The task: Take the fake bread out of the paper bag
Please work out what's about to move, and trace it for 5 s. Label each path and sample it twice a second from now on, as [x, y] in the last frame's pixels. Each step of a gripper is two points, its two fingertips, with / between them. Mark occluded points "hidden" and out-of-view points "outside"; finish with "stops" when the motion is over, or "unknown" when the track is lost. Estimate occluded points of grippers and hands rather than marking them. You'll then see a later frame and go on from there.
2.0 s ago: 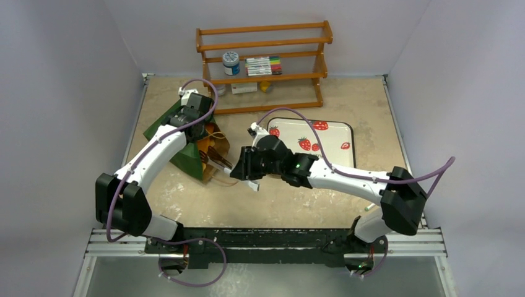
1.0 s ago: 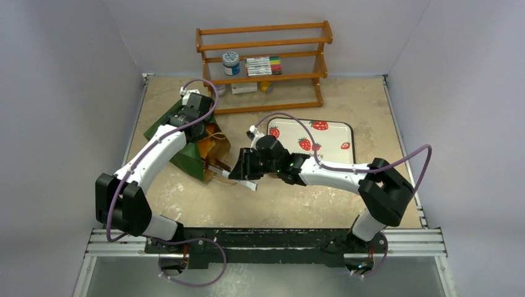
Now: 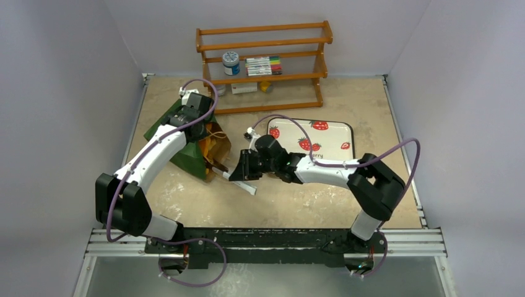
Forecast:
tongs with white handle: [227, 176] [235, 173] [245, 179] [256, 183] [273, 180] [286, 174] [292, 173] [295, 168] [298, 165] [299, 164] [303, 163]
long wavy orange bread: [204, 146] [209, 144] [218, 147] [228, 149] [250, 143] [272, 138] [278, 140] [281, 141] stops
robot's left gripper: [195, 135]/[196, 135] [192, 129]/[193, 129] [194, 125]/[195, 125] [194, 120]/[195, 120] [194, 120]/[195, 120] [193, 124]/[194, 124] [195, 125]/[195, 125] stops
robot's right gripper: [231, 178]/[234, 178] [238, 175]/[241, 175] [247, 183]/[250, 183] [258, 187]/[261, 187] [272, 182]/[276, 182] [287, 174]/[291, 175] [294, 172]/[297, 173] [295, 169]/[299, 171] [295, 164]/[302, 167] [298, 163]/[305, 166] [303, 168]/[311, 172]

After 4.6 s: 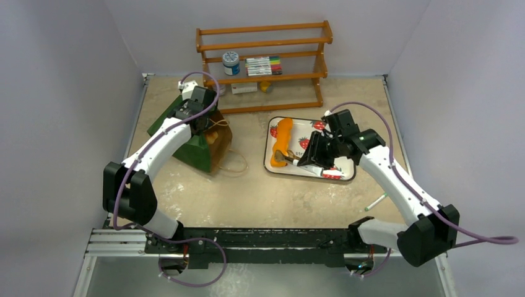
green paper bag: [192, 136] [192, 137] [191, 138] [191, 139] [192, 139] [195, 140] [199, 140] [202, 140] stops
tongs with white handle: [299, 163] [304, 163] [309, 162] [311, 160] [285, 154] [259, 154] [249, 154] [245, 155] [242, 156] stops
small croissant: [211, 137] [210, 138] [210, 139] [209, 140] [210, 142] [213, 142] [217, 142] [220, 142] [222, 141] [223, 139] [223, 137]
robot's left gripper: [198, 125]/[199, 125] [198, 125]/[199, 125] [197, 127]/[198, 127] [196, 129]/[197, 129] [196, 129]/[197, 129] [200, 128]/[201, 128] [204, 129]/[205, 128] [208, 130]/[208, 130] stops
robot's right gripper: [299, 164]/[307, 167] [305, 171]/[312, 175] [311, 175]/[318, 178] [311, 163]/[317, 165] [286, 155]/[291, 156] [259, 155]/[264, 157] [251, 157]/[256, 159] [247, 159]/[253, 163] [244, 156]/[251, 161] [242, 158]/[247, 162] [241, 156]/[244, 159]

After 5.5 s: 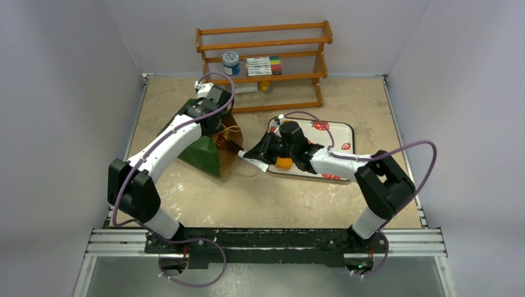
tongs with white handle: [242, 154] [255, 156] [267, 163] [286, 166] [305, 169] [307, 172] [305, 170] [305, 165] [304, 160] [302, 155] [301, 158]
small croissant: [223, 137] [231, 135] [239, 139] [267, 139] [295, 140] [302, 144] [302, 141] [303, 137] [303, 132] stops
robot's right gripper: [245, 156]/[247, 158] [257, 158]/[259, 160] [271, 166]/[273, 167] [295, 165]/[297, 167] [309, 169]/[311, 172] [309, 178]/[310, 181] [301, 175]/[302, 178] [302, 172]/[302, 175] [305, 162]/[306, 165] [300, 157]/[300, 160] [300, 160]/[302, 167]

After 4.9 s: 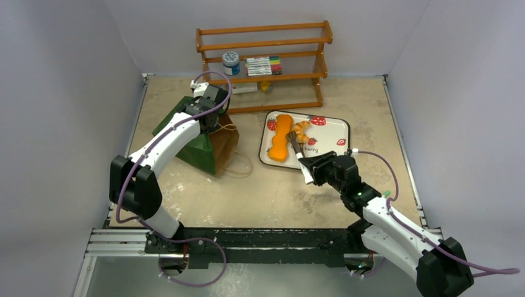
green paper bag: [197, 137] [197, 137] [197, 138] [197, 140] [196, 145] [196, 146] [197, 144] [199, 142] [200, 142] [203, 144] [206, 145]
tongs with white handle: [300, 158] [302, 160] [303, 162] [294, 163] [268, 160] [255, 161] [253, 162] [249, 163] [241, 170] [237, 174] [234, 174]
smooth orange baguette: hidden hidden hidden hidden [202, 149] [202, 149] [203, 147] [204, 145] [206, 146] [210, 147] [213, 148]
robot's right gripper: [300, 160]/[302, 167] [303, 165]/[305, 171] [305, 166]/[308, 172] [298, 164]/[303, 168] [270, 164]/[275, 165] [257, 166]/[262, 166] [255, 165]/[259, 165] [252, 166]/[257, 166] [244, 174]/[249, 175] [240, 176]/[245, 178] [237, 176]/[244, 180]

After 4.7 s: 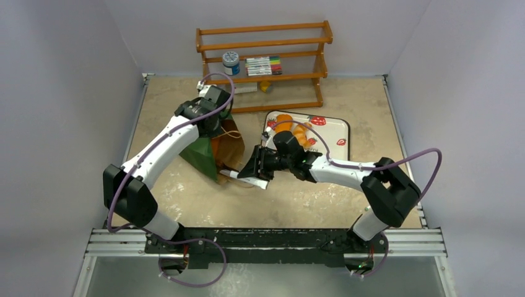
green paper bag: [205, 144] [206, 145] [205, 144] [203, 140] [202, 137] stops
tongs with white handle: [235, 175] [232, 174] [232, 174] [241, 176] [250, 179] [262, 182] [281, 182] [295, 172] [318, 156] [326, 165] [327, 169]
smooth orange baguette: [212, 148] [213, 148] [214, 148] [220, 147] [226, 146] [235, 146] [257, 140] [282, 132] [307, 122] [317, 131] [319, 138]
robot's left gripper: [209, 133]/[210, 133] [211, 136]/[212, 136] [210, 136]/[211, 136] [208, 133]/[208, 133] [205, 130]/[205, 130] [208, 123]/[209, 123] [206, 123]/[206, 122] [205, 127]/[205, 127] stops
robot's right gripper: [238, 177]/[244, 180] [236, 176]/[242, 180] [232, 172]/[235, 175] [237, 170]/[239, 171] [251, 174]/[254, 176] [266, 186]/[270, 187] [285, 188]/[289, 189] [296, 170]/[300, 172] [317, 157]/[322, 159] [325, 168]/[329, 169] [324, 170]/[332, 173]

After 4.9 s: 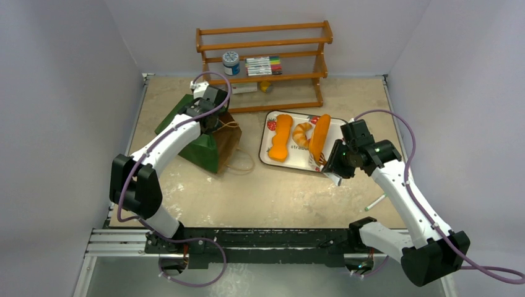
tongs with white handle: [327, 168] [327, 171] [330, 166] [326, 161] [296, 154] [267, 150] [249, 152] [233, 154] [227, 158] [222, 161] [222, 165]
smooth orange baguette: [319, 138] [320, 141] [321, 140] [322, 140] [326, 144] [325, 145] [331, 143] [336, 142] [334, 142] stops
robot's right gripper: [325, 170]/[331, 173] [324, 171]/[333, 175] [330, 175]/[339, 180] [328, 162]/[335, 165] [301, 149]/[306, 151] [268, 152]/[273, 153] [250, 154]/[255, 154] [234, 157]/[239, 158] [228, 159]/[234, 160] [224, 162]/[232, 165] [224, 167]/[232, 170]

